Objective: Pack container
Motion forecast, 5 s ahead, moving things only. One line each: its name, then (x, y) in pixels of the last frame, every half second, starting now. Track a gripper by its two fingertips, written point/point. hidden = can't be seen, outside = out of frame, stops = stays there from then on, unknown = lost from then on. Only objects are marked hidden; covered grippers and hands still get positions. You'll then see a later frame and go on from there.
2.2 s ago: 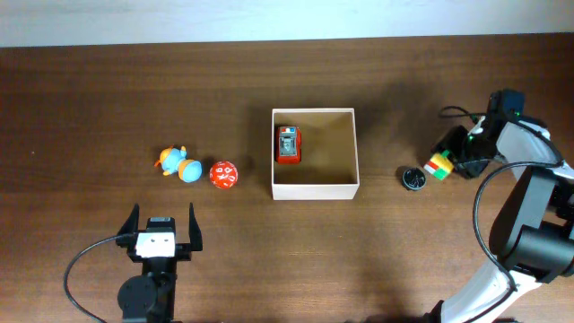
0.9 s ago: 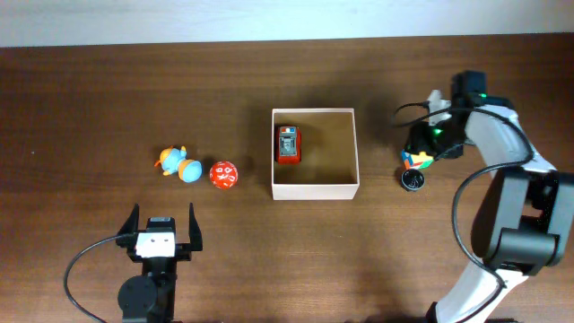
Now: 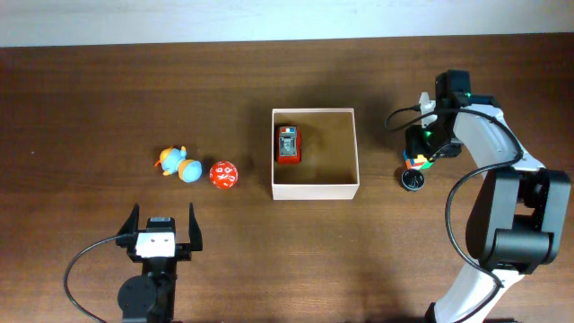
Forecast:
multicoloured puzzle cube: (417, 157) (417, 157) (417, 156) (405, 145) (387, 126) (369, 108) hidden hidden hidden hidden (329, 135)
robot's right gripper: (407, 153)/(429, 153) (406, 156)/(428, 156) (409, 155)/(425, 155) (406, 153)/(421, 154) (400, 136)/(415, 137) (386, 101)/(398, 102) (308, 117)/(320, 112) (313, 122)/(331, 120) (324, 131)/(341, 132) (327, 128)/(346, 129) (322, 127)/(344, 127)

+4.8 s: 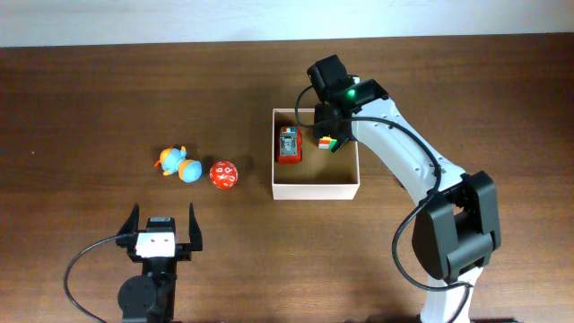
robot's right gripper: (324, 127)/(350, 129) (310, 123)/(319, 122) (298, 137)/(304, 136) (300, 136)/(306, 135) (310, 130)/(316, 129) (309, 126)/(316, 124) (308, 127)/(317, 124) (306, 138)/(317, 134) (314, 130)/(328, 127) (372, 128)/(389, 130) (388, 155)/(408, 160)

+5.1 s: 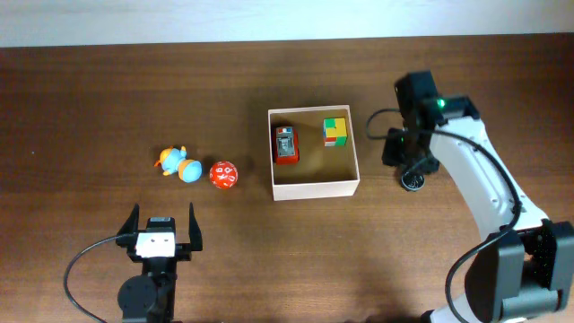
black round cap: (413, 179) (413, 179) (415, 176) (417, 174) (417, 173) (417, 173) (417, 173) (417, 173) (411, 133) (361, 100) (302, 125)
robot's right gripper: (391, 162)/(410, 167) (385, 179)/(405, 182) (399, 174)/(424, 177) (396, 164)/(421, 166) (402, 163)/(428, 165) (409, 167)/(434, 171) (408, 171)/(430, 174) (408, 171)/(426, 173) (400, 125)/(416, 127) (351, 100)/(360, 98) (287, 128)/(301, 121)

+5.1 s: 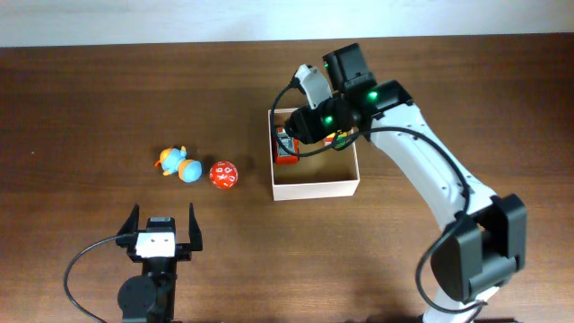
black round cap: (294, 128) (306, 138) (310, 140) stops
robot's left gripper: (139, 205)/(189, 204) (139, 205)/(189, 204) (139, 205)/(189, 204) (139, 205)/(189, 204) (139, 205)/(189, 204) (139, 205)/(189, 204) (139, 205)/(189, 204) (139, 204)/(189, 204) (152, 194)/(202, 202) (145, 143)/(196, 149) (189, 149)/(225, 149)
robot's right gripper: (288, 129)/(302, 122) (297, 139)/(312, 133) (301, 136)/(315, 130) (298, 136)/(319, 128) (298, 140)/(320, 132) (369, 82)/(414, 89) (475, 88)/(515, 121) (512, 96)/(542, 138) stops

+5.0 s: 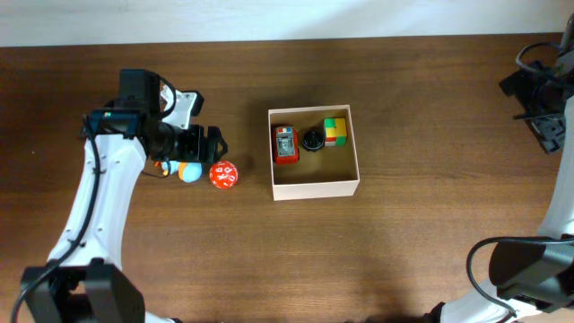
blue and orange duck toy: (179, 165) (179, 165) (179, 165) (180, 166) (181, 167) (182, 150) (183, 121) (282, 154) (317, 174) (317, 175) (301, 176)
robot's left gripper: (188, 148)/(225, 148) (161, 162)/(193, 136) (167, 177)/(194, 149) (172, 188)/(195, 165) (185, 176)/(185, 176) (183, 168)/(183, 168) (187, 124)/(187, 124) (285, 135)/(285, 135) (297, 170)/(297, 170) (295, 170)/(295, 170) (288, 166)/(288, 166)

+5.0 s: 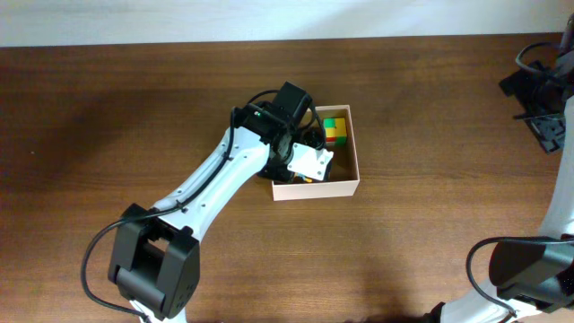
red many-sided die: hidden hidden hidden (223, 175) (223, 175) (223, 175) (222, 176) (219, 178) (218, 175) (235, 151) (281, 125)
robot's left gripper: (288, 166)/(288, 166) (292, 142)/(282, 183) (286, 84)/(300, 128) (204, 109)/(248, 122) (204, 139)/(248, 139) (204, 166)/(243, 161) (199, 175)/(238, 169) (208, 180)/(230, 177) (209, 181)/(227, 179) (212, 142)/(231, 142) (269, 110)/(285, 115)

